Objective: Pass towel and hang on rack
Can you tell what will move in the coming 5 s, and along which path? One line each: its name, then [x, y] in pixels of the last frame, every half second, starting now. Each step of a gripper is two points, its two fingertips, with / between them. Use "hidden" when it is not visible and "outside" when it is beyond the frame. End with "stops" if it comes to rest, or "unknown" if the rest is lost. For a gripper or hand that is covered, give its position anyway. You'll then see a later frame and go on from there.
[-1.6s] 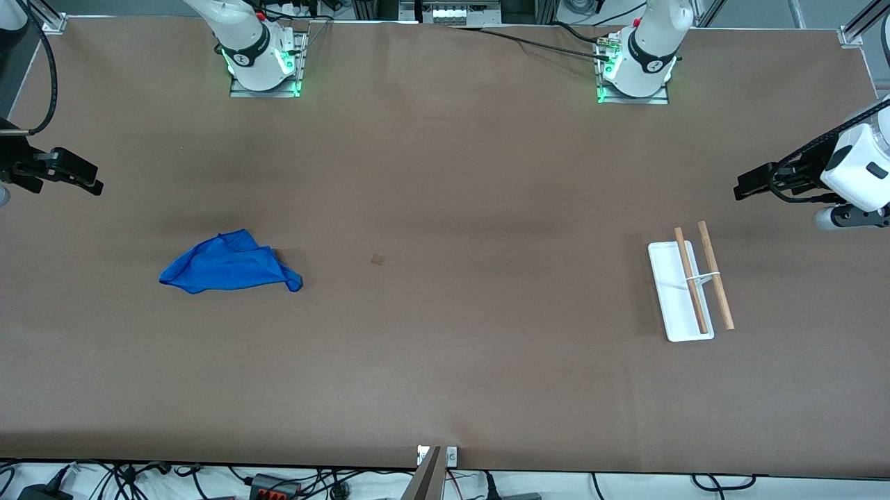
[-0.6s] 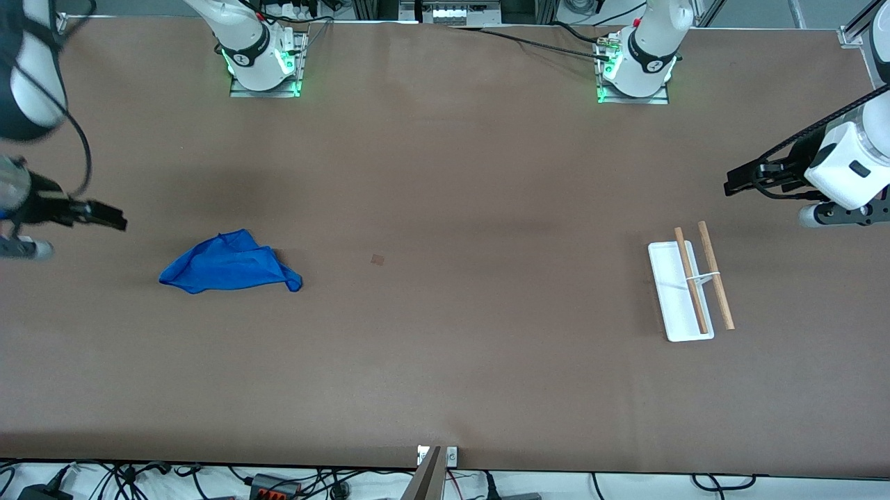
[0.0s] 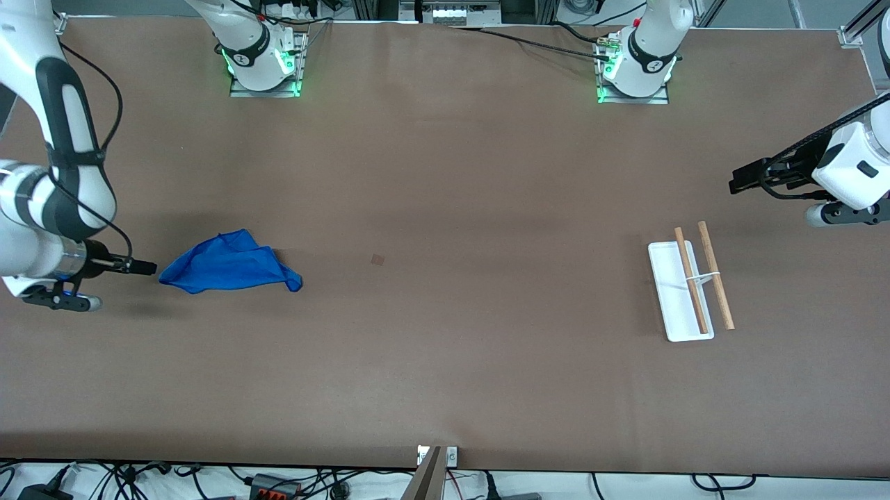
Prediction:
blue towel: [229, 265] [229, 265] [229, 265] [229, 265] [228, 264] [245, 273] [333, 284] [478, 247] [507, 250] [511, 235] [506, 244]
robot's left gripper: [732, 188]/[784, 185] [730, 190]/[780, 187] [730, 190]/[781, 187] [733, 190]/[784, 188] [735, 190]/[786, 188] [735, 191]/[786, 188] [697, 206]/[740, 205] [645, 216]/[683, 222] [604, 222]/[635, 251] [577, 229]/[595, 267] [551, 226]/[563, 266]
robot's right gripper: [114, 261]/[152, 268] [140, 266]/[172, 275] [151, 271]/[177, 279] [158, 274]/[173, 278] [165, 273]/[165, 273] [178, 269]/[179, 269] [310, 260]/[311, 259] [466, 213]/[467, 213] [520, 199]/[521, 199] stops

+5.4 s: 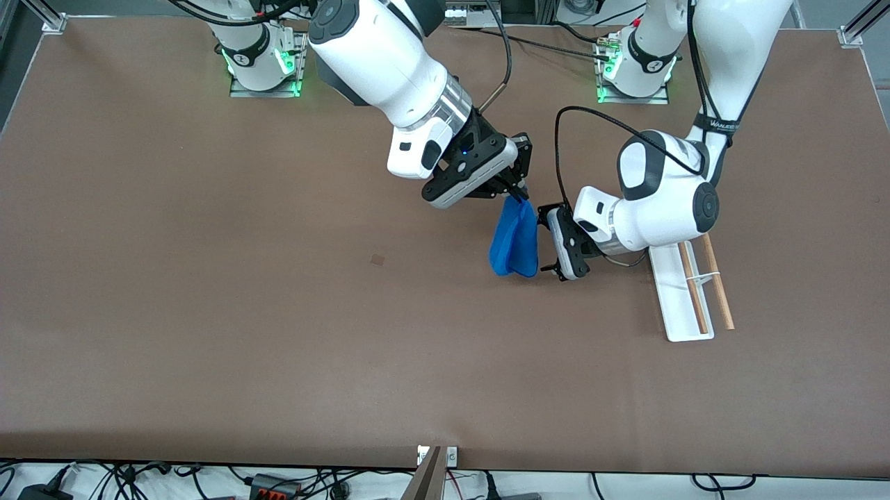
blue towel: [515, 240] [508, 240] [505, 240] [507, 242] [520, 251] [562, 271] [616, 272] [662, 276] [686, 277] [698, 272] [698, 272]
robot's left gripper: [530, 227]/[542, 266] [518, 228]/[529, 268] [511, 237]/[518, 263] [508, 250]/[509, 254] [520, 251]/[520, 252] [572, 246]/[573, 247] [643, 249]/[643, 250] [694, 254]/[695, 254] [731, 260]/[732, 261] [745, 258]/[746, 259] [742, 265]/[743, 266]
robot's right gripper: [522, 199]/[524, 198] [522, 199]/[524, 198] [522, 199]/[524, 198] [522, 199]/[524, 198] [511, 208]/[527, 199] [461, 234]/[509, 209] [316, 269]/[367, 263] [187, 287]/[236, 294] [57, 261]/[112, 266] [14, 228]/[71, 233] [27, 225]/[83, 229]

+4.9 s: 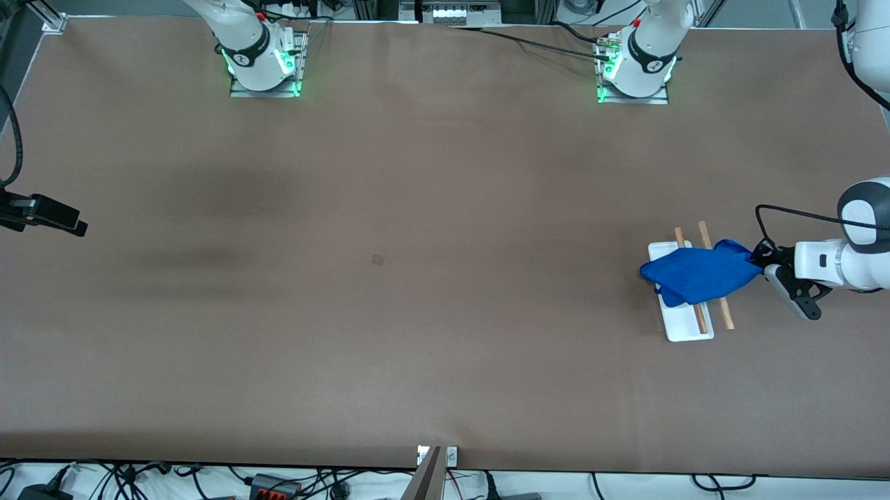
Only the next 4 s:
robot's left gripper: [744, 265]/[745, 266] [734, 258]/[747, 275] [753, 247]/[775, 279] [789, 237]/[813, 274] [779, 216]/[808, 252] [755, 206]/[790, 239] [734, 198]/[787, 210] [736, 185]/[789, 185] [732, 183]/[784, 180]
robot's right gripper: [26, 226]/[82, 230] [43, 198]/[98, 200] [46, 191]/[100, 193] [47, 172]/[102, 175] [56, 166]/[110, 168] stops

